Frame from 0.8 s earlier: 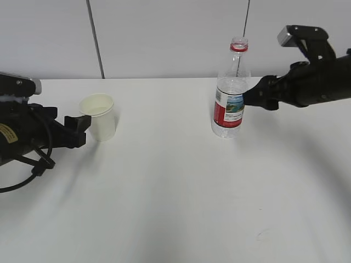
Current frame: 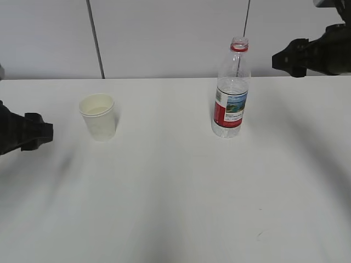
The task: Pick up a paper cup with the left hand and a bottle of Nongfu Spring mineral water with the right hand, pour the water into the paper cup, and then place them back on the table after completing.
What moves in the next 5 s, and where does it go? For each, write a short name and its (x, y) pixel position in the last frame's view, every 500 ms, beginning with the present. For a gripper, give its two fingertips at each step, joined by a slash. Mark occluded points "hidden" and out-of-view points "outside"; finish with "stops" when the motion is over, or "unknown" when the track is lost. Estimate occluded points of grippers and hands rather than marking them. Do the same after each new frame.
robot's left gripper: (19, 134)/(45, 133) outside/(5, 138) outside outside outside stops
robot's right gripper: (277, 64)/(303, 60) (280, 62)/(306, 59) (280, 62)/(307, 59) (280, 61)/(307, 60) (280, 61)/(307, 60) (281, 61)/(308, 60) (288, 59)/(315, 57) (304, 53)/(334, 52) (303, 58)/(334, 52) (307, 77)/(337, 71) (322, 79)/outside

